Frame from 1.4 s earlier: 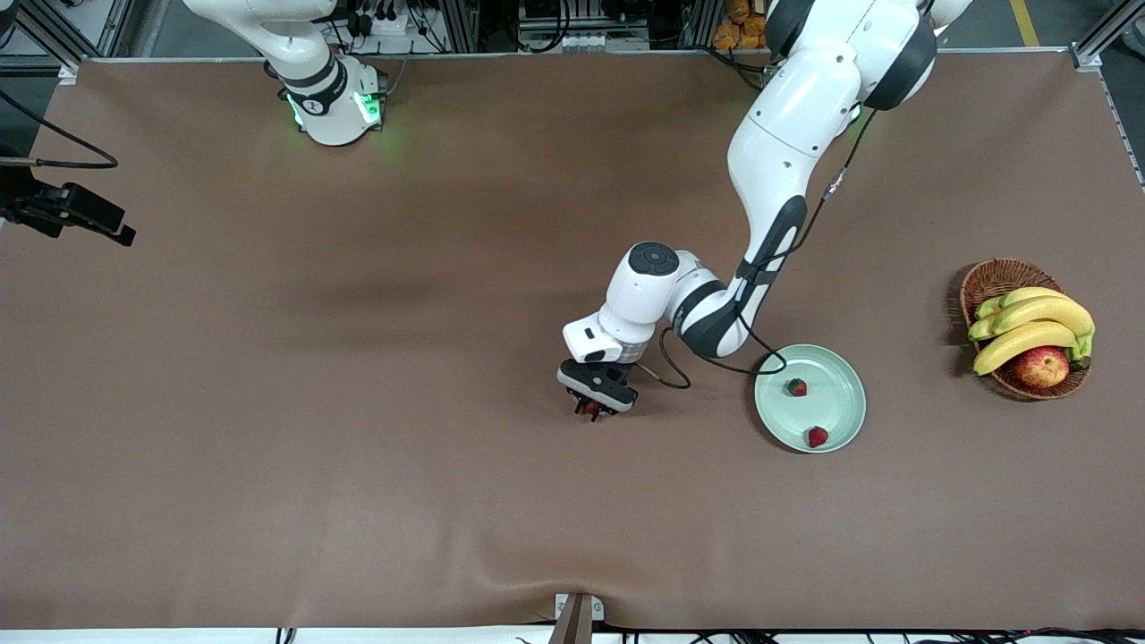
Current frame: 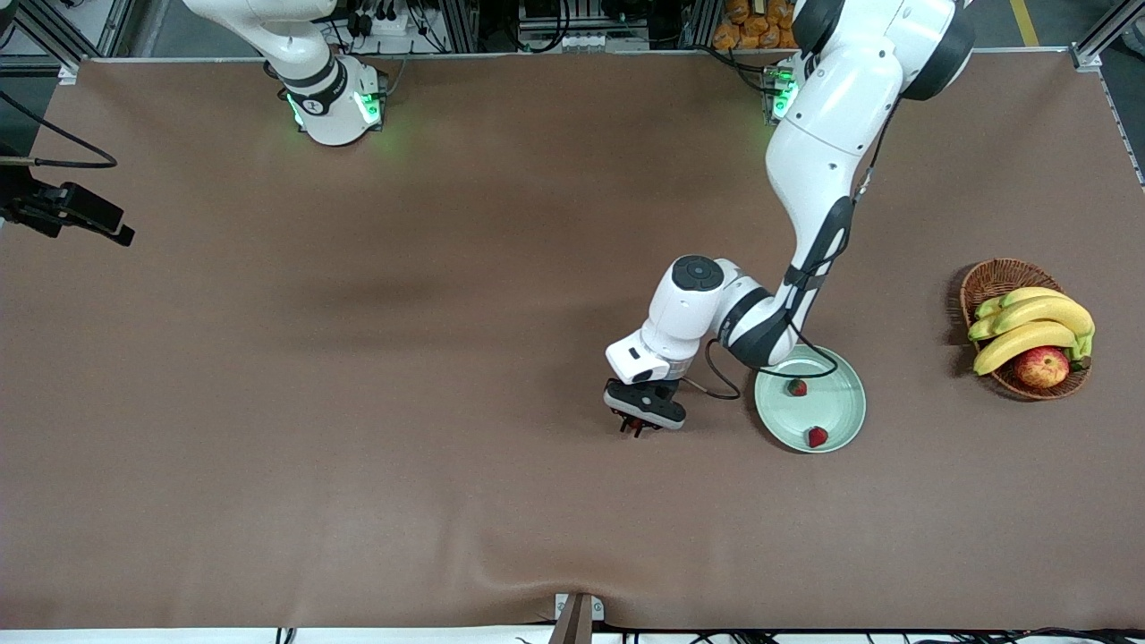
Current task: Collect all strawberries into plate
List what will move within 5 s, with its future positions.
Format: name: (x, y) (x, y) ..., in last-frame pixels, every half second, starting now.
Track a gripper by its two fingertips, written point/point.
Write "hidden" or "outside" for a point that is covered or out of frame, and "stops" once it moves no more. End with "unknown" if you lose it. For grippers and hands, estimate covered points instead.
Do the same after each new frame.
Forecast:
red strawberry: (635, 424) (702, 414) (776, 407) (803, 405) (787, 412) (776, 415) stops
robot's left gripper: (622, 429)/(634, 433) (679, 418)/(692, 422) (771, 410)/(784, 414) (801, 409)/(816, 414) (791, 401)/(841, 416) (811, 397)/(865, 410) (830, 377)/(889, 381) (874, 368)/(937, 365) (906, 341)/(974, 334) (925, 307)/(996, 298) (966, 276)/(1038, 270)

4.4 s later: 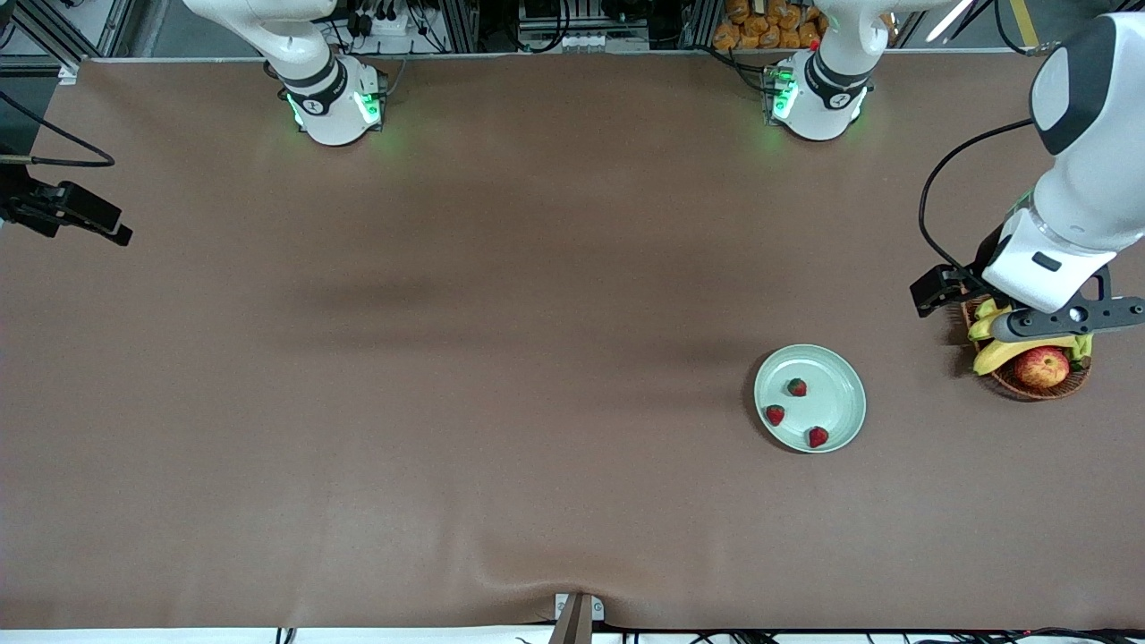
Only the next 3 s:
robot's left gripper: (923, 312)/(994, 303) (959, 280)/(1030, 273) (969, 258)/(1041, 252) (997, 245)/(1071, 237) (1003, 237)/(1079, 230) stops

